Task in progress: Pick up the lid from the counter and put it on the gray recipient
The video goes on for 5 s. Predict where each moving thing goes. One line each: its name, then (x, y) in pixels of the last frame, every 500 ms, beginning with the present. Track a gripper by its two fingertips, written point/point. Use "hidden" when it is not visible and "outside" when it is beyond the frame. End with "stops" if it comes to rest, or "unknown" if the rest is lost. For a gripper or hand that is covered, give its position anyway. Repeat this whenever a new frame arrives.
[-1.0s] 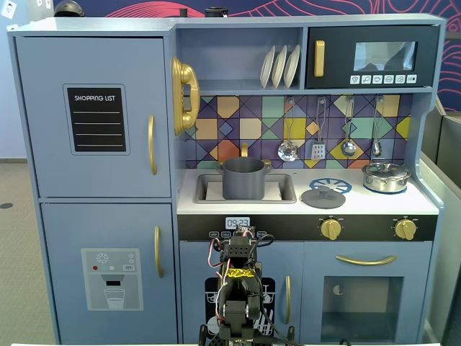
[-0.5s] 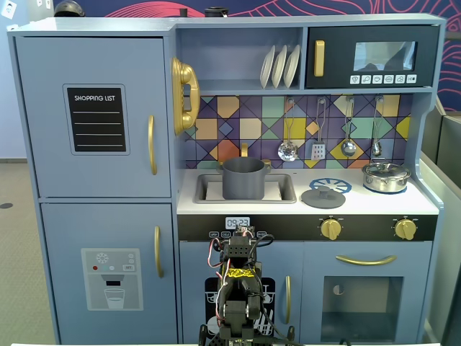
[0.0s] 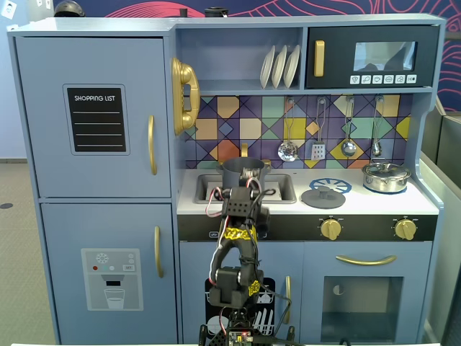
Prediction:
gray round lid: (323, 198) (323, 198) (323, 198) (323, 198) (323, 198) (326, 197) (324, 185) (315, 159) (270, 148) (245, 156) (244, 161)
black robot gripper: (252, 210)/(260, 211) (287, 195)/(300, 197) (299, 194)/(313, 196) (311, 193)/(326, 195) (319, 192)/(334, 194) (322, 191)/(332, 192) (320, 179)/(328, 180) (310, 152)/(318, 154) (266, 142)/(274, 143) (242, 150)/(250, 150) (240, 155)/(249, 155)

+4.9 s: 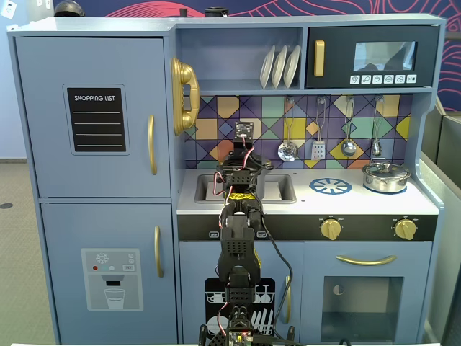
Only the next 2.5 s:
black robot gripper: (240, 154)/(248, 154) (238, 158)/(252, 158) (238, 160)/(252, 160) (236, 219)/(248, 219) (236, 258)/(245, 258) (236, 265)/(244, 265)

